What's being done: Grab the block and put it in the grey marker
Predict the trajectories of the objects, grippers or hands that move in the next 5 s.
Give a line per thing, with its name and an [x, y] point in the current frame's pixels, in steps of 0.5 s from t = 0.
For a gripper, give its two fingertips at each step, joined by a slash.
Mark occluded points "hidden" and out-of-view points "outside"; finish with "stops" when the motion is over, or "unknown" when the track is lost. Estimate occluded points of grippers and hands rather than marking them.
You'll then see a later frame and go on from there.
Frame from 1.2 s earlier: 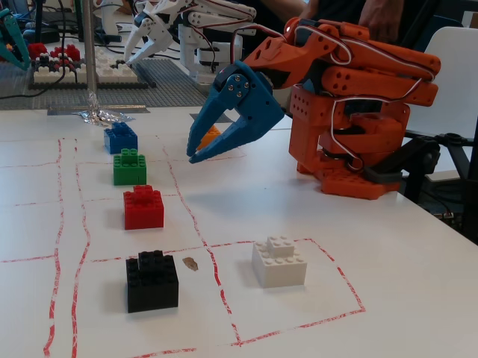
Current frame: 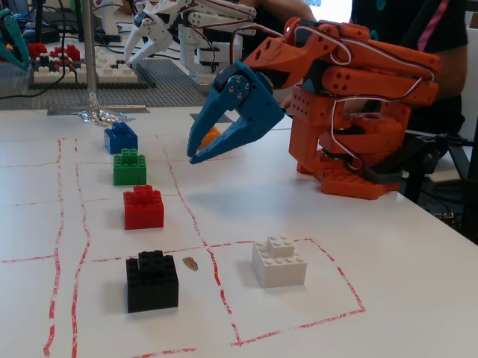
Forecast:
blue toy block: [120, 139] [120, 139] [120, 139] [120, 139] [120, 139] [120, 139] [120, 139] [130, 139] [162, 124] [170, 85] [183, 77]
gripper: [197, 166]/[197, 166] [195, 151]/[195, 151] [163, 133]/[163, 133] [148, 143]/[134, 133] [127, 138]/[109, 120] [132, 150]/[113, 133] [126, 156]/[114, 144] [143, 156]/[128, 148] [172, 129]/[146, 127] [185, 101]/[161, 100] [199, 87]/[178, 86]

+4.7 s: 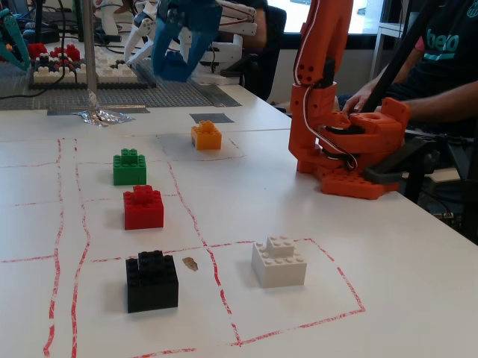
blue toy block: [173, 66] [190, 84] [207, 102] [213, 110] stops
gripper: [186, 81]/[164, 78] [210, 90]/[190, 90] [224, 116]/[205, 117] [227, 118]/[190, 119] [228, 78]/[184, 78] [209, 94]/[188, 95] [162, 113]/[162, 113] [152, 142]/[152, 142] [178, 159]/[178, 159] [192, 160]/[192, 160] [197, 164]/[197, 164]

